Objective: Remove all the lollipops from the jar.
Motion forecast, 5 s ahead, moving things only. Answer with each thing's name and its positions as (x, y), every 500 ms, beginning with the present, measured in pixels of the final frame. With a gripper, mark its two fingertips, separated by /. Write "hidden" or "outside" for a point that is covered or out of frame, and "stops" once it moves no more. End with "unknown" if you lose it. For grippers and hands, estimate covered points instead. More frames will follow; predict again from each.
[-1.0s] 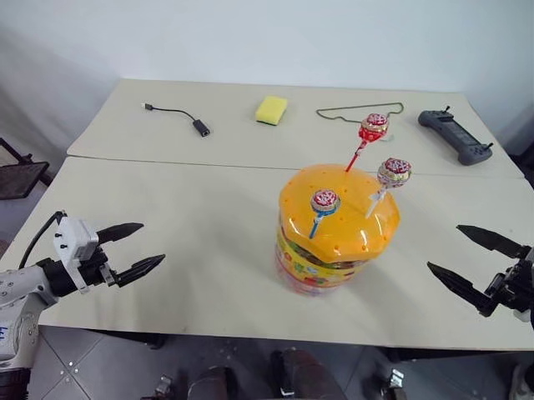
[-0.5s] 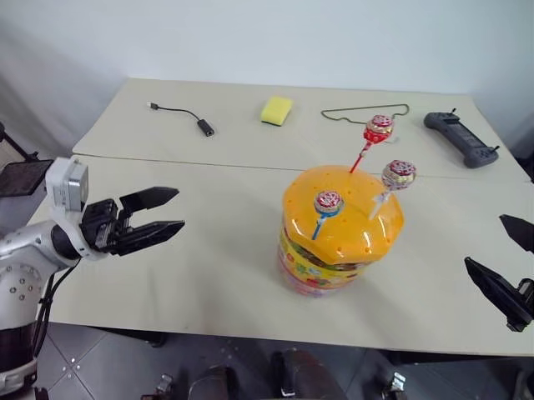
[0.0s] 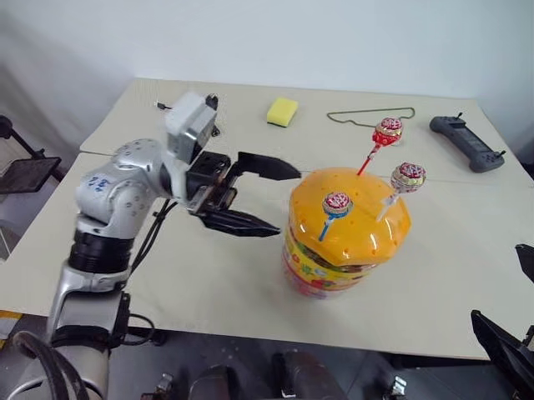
blue lollipop: (334, 212) (329, 179) (323, 145) (226, 143) (126, 239) (122, 253) stops
white and purple lollipop: (403, 185) (403, 184) (403, 184) (401, 185) (430, 200) (407, 191) (405, 190) (403, 188) (407, 188) (416, 194) (419, 182)
red lollipop: (383, 139) (383, 139) (382, 139) (380, 138) (407, 148) (385, 141) (383, 141) (382, 140) (387, 140) (394, 143) (390, 138)
left gripper: (301, 175)/(280, 231) (314, 158)/(304, 193) (326, 140)/(327, 156) (232, 143)/(235, 147) (129, 238)/(133, 240) (125, 250)/(143, 260) (166, 212)/(174, 238) (207, 175)/(206, 216) (230, 157)/(224, 208) (236, 161)/(231, 211) (241, 164)/(234, 216)
right gripper: (515, 247)/(472, 312) (516, 245)/(475, 311) (516, 244)/(478, 310) (448, 246)/(427, 325) (424, 259)/(419, 322) (429, 254)/(424, 316) (458, 227)/(444, 279) (488, 200)/(464, 242) (471, 172)/(436, 210) (411, 185)/(384, 234) (394, 202)/(387, 209)

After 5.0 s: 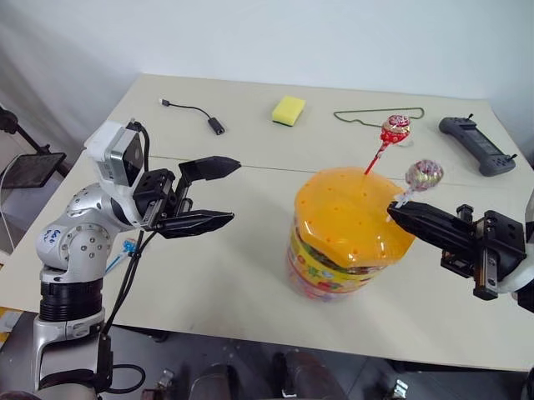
white and purple lollipop: (419, 182) (449, 214) (479, 246) (494, 272) (496, 273) (496, 274) (502, 279) (498, 275) (498, 275) (503, 278) (505, 279)
red lollipop: (390, 138) (393, 138) (395, 138) (395, 138) (393, 137) (393, 137) (408, 140) (400, 138) (398, 138) (461, 94) (514, 111)
left gripper: (241, 164)/(234, 216) (247, 174)/(237, 228) (254, 183)/(240, 241) (259, 191)/(242, 251) (250, 168)/(238, 225) (235, 152)/(230, 199) (229, 163)/(227, 202) (244, 162)/(239, 204) (244, 160)/(242, 200) (250, 159)/(245, 205) (259, 167)/(250, 218)
right gripper: (394, 202)/(387, 209) (434, 232)/(429, 238) (474, 262)/(470, 266) (506, 286)/(498, 289) (522, 246)/(496, 259) (514, 197)/(483, 223) (441, 151)/(421, 195) (410, 166)/(393, 212) (374, 136)/(359, 168) (433, 101)/(424, 117) (497, 120)/(491, 125)

